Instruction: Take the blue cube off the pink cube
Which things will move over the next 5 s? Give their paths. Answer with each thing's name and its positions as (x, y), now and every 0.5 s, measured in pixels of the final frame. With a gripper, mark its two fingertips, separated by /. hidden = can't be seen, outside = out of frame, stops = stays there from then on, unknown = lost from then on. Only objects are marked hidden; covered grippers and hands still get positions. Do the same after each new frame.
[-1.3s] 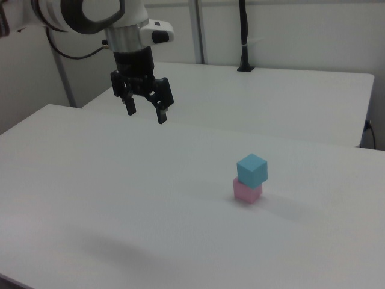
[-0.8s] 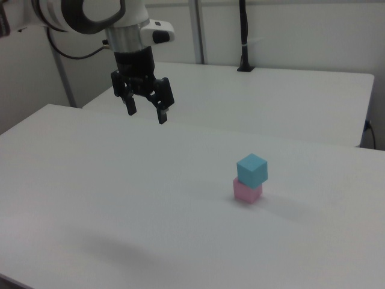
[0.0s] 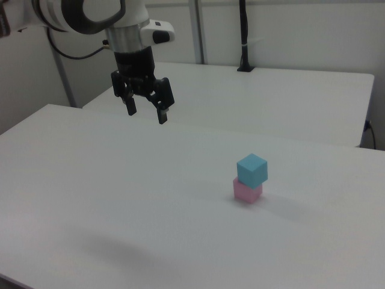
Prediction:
blue cube: (252, 170) (252, 170) (252, 170) (252, 170) (252, 170) (253, 171) (254, 172) (254, 172) (253, 172) (249, 177) (234, 198)
gripper: (164, 122)/(136, 115) (164, 122)/(136, 115) (166, 126)/(136, 120) (209, 140)/(183, 134) (246, 153)/(222, 146) (255, 166)/(231, 159) (257, 166)/(233, 159) (258, 158)/(235, 151) (263, 168)/(240, 159) (261, 176)/(242, 170) (254, 162)/(237, 159)

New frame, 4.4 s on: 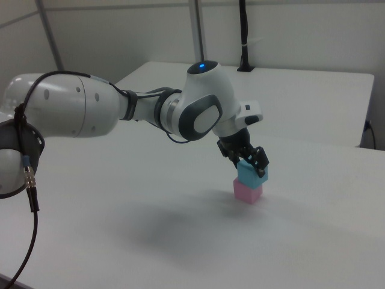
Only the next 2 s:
blue cube: (253, 172) (238, 193) (223, 215) (218, 233) (218, 250)
gripper: (263, 175)/(240, 168) (259, 163)/(243, 159) (231, 205)/(211, 202) (229, 243)/(208, 239) (233, 253)/(208, 248)

